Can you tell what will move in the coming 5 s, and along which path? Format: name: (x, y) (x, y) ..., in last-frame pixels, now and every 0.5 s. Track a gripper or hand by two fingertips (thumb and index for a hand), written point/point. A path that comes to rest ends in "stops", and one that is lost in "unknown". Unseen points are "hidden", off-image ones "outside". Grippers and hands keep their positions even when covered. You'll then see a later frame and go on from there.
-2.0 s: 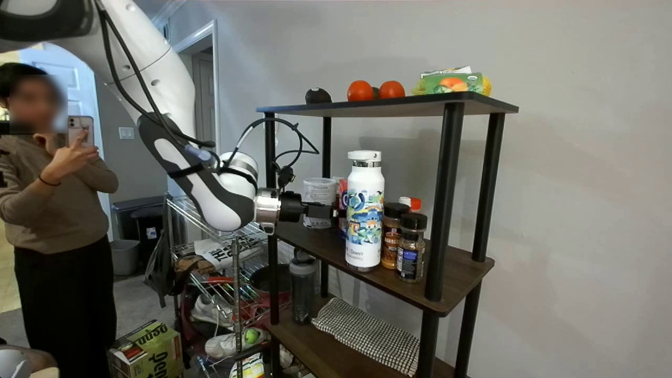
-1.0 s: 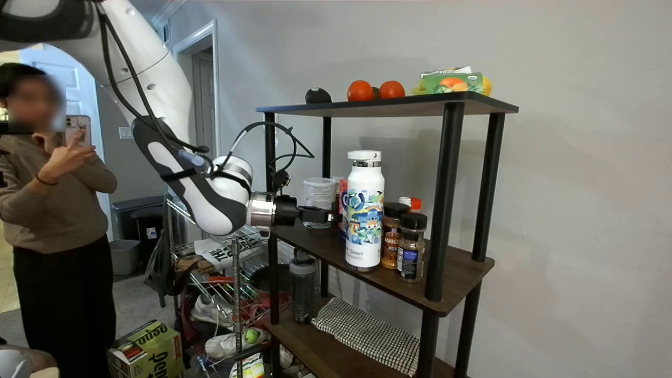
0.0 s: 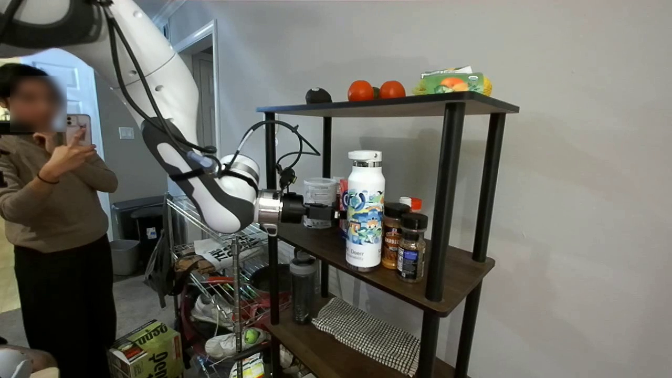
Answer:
gripper: (341, 211)/(348, 215) (342, 213)/(349, 216) (344, 214)/(350, 216) (344, 217)/(350, 219) (344, 224)/(349, 226) (343, 226)/(347, 228) (343, 227)/(346, 229) (342, 228)/(345, 230) (337, 227)/(341, 229) (327, 218)/(331, 220) (330, 206)/(334, 208)

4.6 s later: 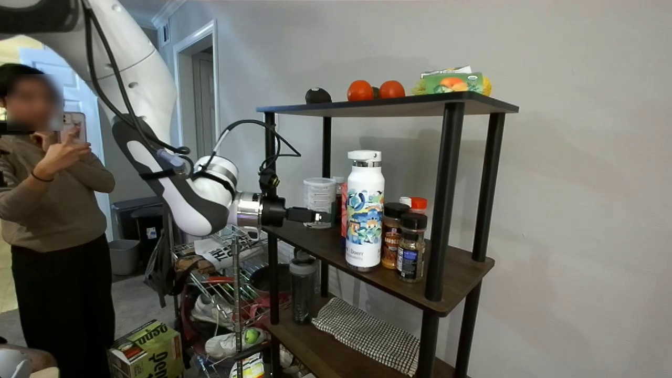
hand on the left: (40, 139)/(32, 134) (41, 135)/(35, 130) (46, 134)/(43, 128) (57, 135)/(56, 129) (63, 135)/(60, 130) (65, 140)/(59, 136) (64, 141)/(58, 137) (62, 141)/(56, 136) (59, 136)/(56, 131) (51, 135)/(48, 129) (45, 135)/(42, 129)
hand on the right: (61, 142)/(78, 127) (64, 142)/(80, 129) (76, 143)/(93, 130) (93, 142)/(109, 129) (98, 135)/(114, 123) (97, 136)/(114, 123) (96, 137)/(113, 124) (95, 138)/(112, 125) (92, 141)/(108, 129) (82, 142)/(99, 131) (74, 141)/(90, 129)
gripper: (327, 216)/(331, 218) (331, 205)/(335, 208) (340, 203)/(342, 207) (348, 209)/(350, 214) (349, 212)/(351, 216) (351, 210)/(353, 215) (359, 211)/(360, 215) (362, 212)/(363, 215) (361, 213)/(362, 215) (358, 214)/(359, 217) (351, 214)/(351, 217)

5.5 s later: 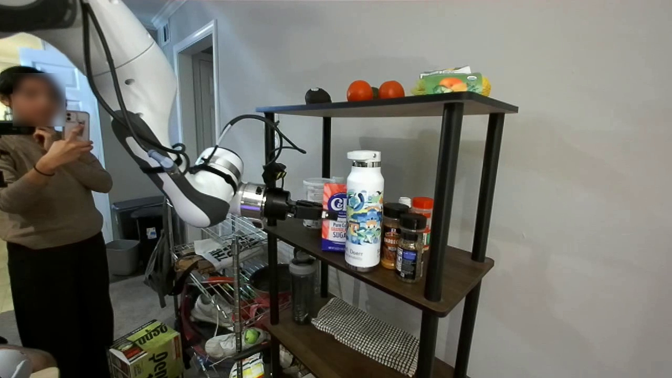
C&H sugar box: (339, 216) (329, 215) (319, 214) (305, 215) (290, 216) (276, 217) (268, 213) (263, 207) (257, 201) (252, 177) (245, 148)
gripper: (337, 213)/(337, 216) (326, 211)/(327, 214) (314, 210)/(315, 213) (300, 210)/(301, 212) (283, 212)/(284, 214) (267, 214)/(270, 216) (264, 207)/(268, 210) (255, 203)/(260, 205) (248, 197)/(253, 200) (242, 174)/(248, 175) (236, 148)/(242, 148)

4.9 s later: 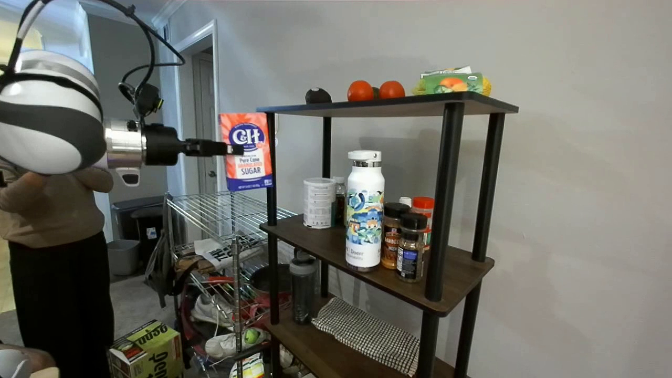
C&H sugar box: (246, 151) (241, 128) (229, 92) (223, 55) (249, 47) (277, 54) (300, 65) (309, 70) stops
hand on the right: outside (65, 142)/(83, 130) (63, 140)/(80, 128) (65, 137)/(81, 125) (67, 123)/(82, 111) (69, 118)/(83, 106) stops
gripper: (236, 150)/(242, 151) (232, 130)/(238, 129) (219, 93)/(225, 88) (211, 58)/(217, 51) (238, 46)/(245, 40) (272, 59)/(279, 56) (293, 67)/(300, 65) (300, 72)/(307, 70) (295, 66)/(308, 63) (285, 77)/(300, 74) (278, 94)/(291, 90)

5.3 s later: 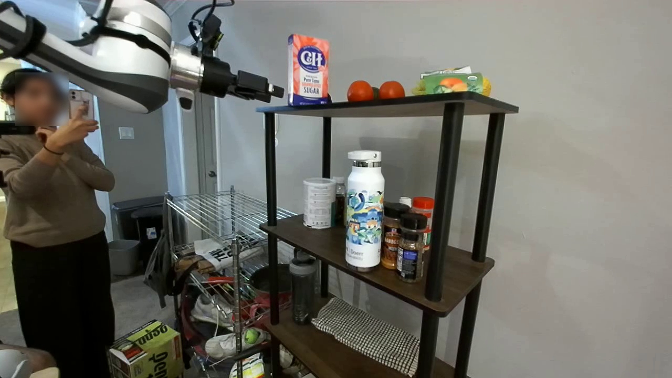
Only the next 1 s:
gripper: (271, 98)/(282, 94) (255, 123)/(266, 121) (254, 150)/(264, 152)

